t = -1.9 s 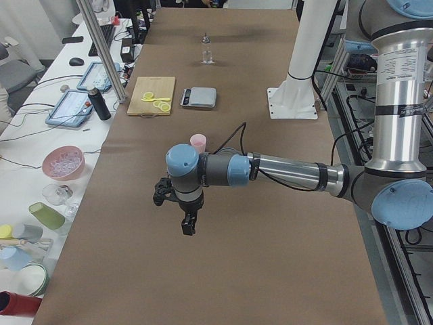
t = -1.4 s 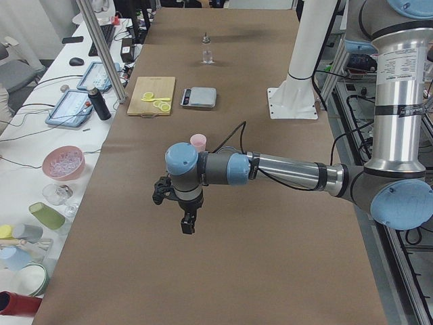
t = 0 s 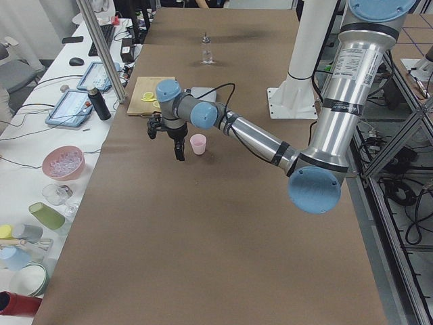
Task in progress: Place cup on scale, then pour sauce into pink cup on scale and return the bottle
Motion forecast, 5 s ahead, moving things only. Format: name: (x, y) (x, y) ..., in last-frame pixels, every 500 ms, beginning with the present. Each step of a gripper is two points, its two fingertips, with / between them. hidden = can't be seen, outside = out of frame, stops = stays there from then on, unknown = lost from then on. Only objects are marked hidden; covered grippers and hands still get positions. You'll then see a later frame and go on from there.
pink plastic cup: (198, 144) (198, 144) (198, 144) (198, 144) (198, 144) (198, 144) (198, 144) (198, 144) (198, 143) (197, 130) (197, 118)
clear glass sauce bottle: (207, 51) (207, 51) (207, 51) (207, 51) (207, 51) (207, 51) (207, 51) (207, 51) (207, 50) (205, 46) (203, 42)
robot's left gripper: (182, 162)/(182, 146) (190, 150)/(189, 135) (194, 150)/(192, 136) (195, 149)/(194, 137) (194, 151)/(193, 140) (194, 150)/(194, 140) (196, 150)/(195, 141) (198, 153)/(197, 143) (201, 152)/(200, 145) (201, 147)/(201, 147) (201, 130)/(201, 129)
robot's right gripper: (210, 5)/outside (210, 4)/(212, 0) (219, 18)/(221, 13) (221, 31)/(223, 26) (216, 42)/(216, 36) (211, 46)/(211, 40) (210, 53)/(209, 46) (209, 55)/(207, 48) (208, 54)/(206, 47) (205, 55)/(204, 49) (203, 49)/(202, 43)

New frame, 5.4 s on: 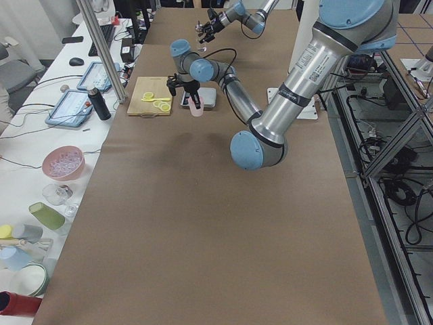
pink plastic cup: (196, 106) (195, 96) (194, 85) stops
clear glass sauce bottle: (201, 39) hidden hidden hidden hidden hidden hidden (196, 51) (195, 53) (195, 55) (194, 57)
robot's left gripper: (199, 110)/(199, 110) (197, 91)/(197, 91) (197, 86)/(197, 86) (199, 88)/(199, 88) (200, 90)/(200, 89) (200, 91)/(196, 82) (201, 92)/(196, 81) (193, 105)/(188, 93) (178, 131)/(177, 117) (168, 161)/(171, 144) (167, 190)/(173, 172)
robot's right gripper: (200, 43)/(199, 36) (193, 41)/(191, 33) (186, 43)/(184, 34) (183, 48)/(180, 39) (185, 51)/(182, 41) (186, 52)/(183, 42) (189, 55)/(186, 44) (194, 58)/(191, 48) (195, 59)/(191, 49) stops

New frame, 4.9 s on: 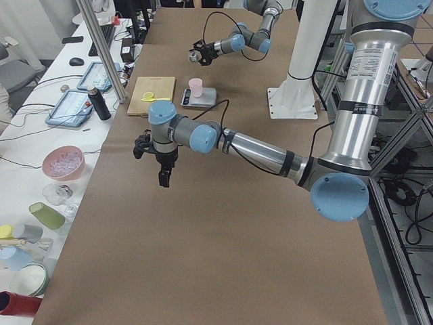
clear glass sauce bottle: (194, 56) (192, 60) (191, 63) (191, 63) (191, 63) (191, 63) (191, 62) (190, 60) (189, 54) (188, 47) (190, 42)
robot's left gripper: (167, 186)/(172, 168) (172, 200)/(180, 180) (185, 212)/(192, 191) (189, 216)/(193, 194) (189, 214)/(192, 192) stops
robot's right gripper: (194, 61)/(190, 51) (193, 64)/(189, 54) (191, 67)/(186, 57) (191, 67)/(187, 58) (192, 66)/(187, 58) (192, 64)/(187, 57) (191, 63)/(187, 56) (191, 64)/(187, 56) (191, 66)/(186, 56) (189, 56)/(184, 46) (189, 45)/(186, 35)

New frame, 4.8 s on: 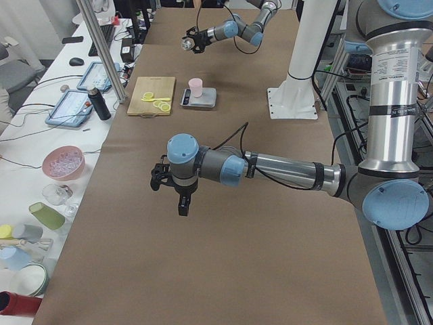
clear glass sauce bottle: (187, 44) (193, 39) (198, 34) (201, 31) (202, 29) (202, 31) (202, 33) (203, 35) stops
robot's left gripper: (185, 212)/(190, 190) (185, 213)/(190, 191) (186, 214)/(191, 192) (186, 217)/(190, 195) (184, 219)/(188, 197) (184, 220)/(189, 198) (186, 220)/(190, 198) (187, 219)/(191, 197) (187, 220)/(191, 198) stops
robot's right gripper: (187, 50)/(183, 40) (193, 43)/(190, 33) (199, 40)/(196, 31) (201, 33)/(200, 26) (201, 35)/(201, 28) (201, 35)/(200, 30) (201, 37)/(201, 32) (202, 38)/(202, 33) stops

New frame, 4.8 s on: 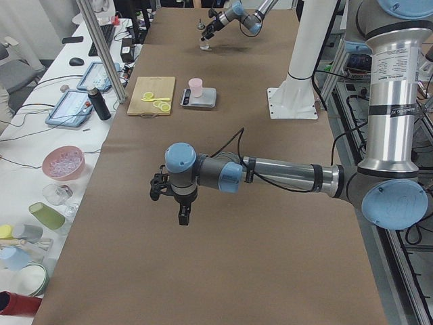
robot's left gripper: (186, 222)/(190, 200) (186, 222)/(190, 200) (186, 222)/(190, 200) (186, 221)/(189, 199) (186, 220)/(190, 198) (186, 220)/(190, 198) (185, 220)/(189, 198) (185, 219)/(189, 197) (183, 216)/(187, 195) (181, 215)/(186, 193) (180, 214)/(185, 192)
robot's right gripper: (202, 40)/(202, 35) (202, 40)/(202, 36) (203, 41)/(203, 34) (203, 41)/(203, 34) (207, 41)/(207, 35) (210, 40)/(210, 34) (217, 38)/(216, 34) (224, 34)/(223, 31) (224, 31)/(224, 28) (211, 26)/(212, 23) (198, 15)/(201, 11)

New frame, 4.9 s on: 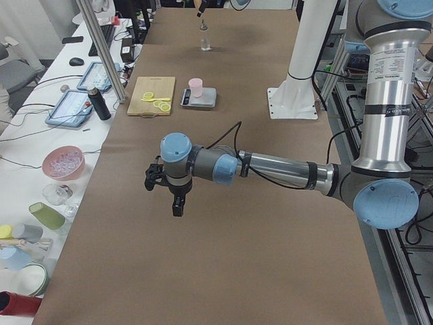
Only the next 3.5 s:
robot's right gripper: (199, 17)/(202, 13) (192, 8)/(198, 5) (194, 2)/(200, 0) (201, 8)/(206, 5) (204, 12)/(207, 7) (207, 6)/outside (215, 5)/outside (215, 4)/outside

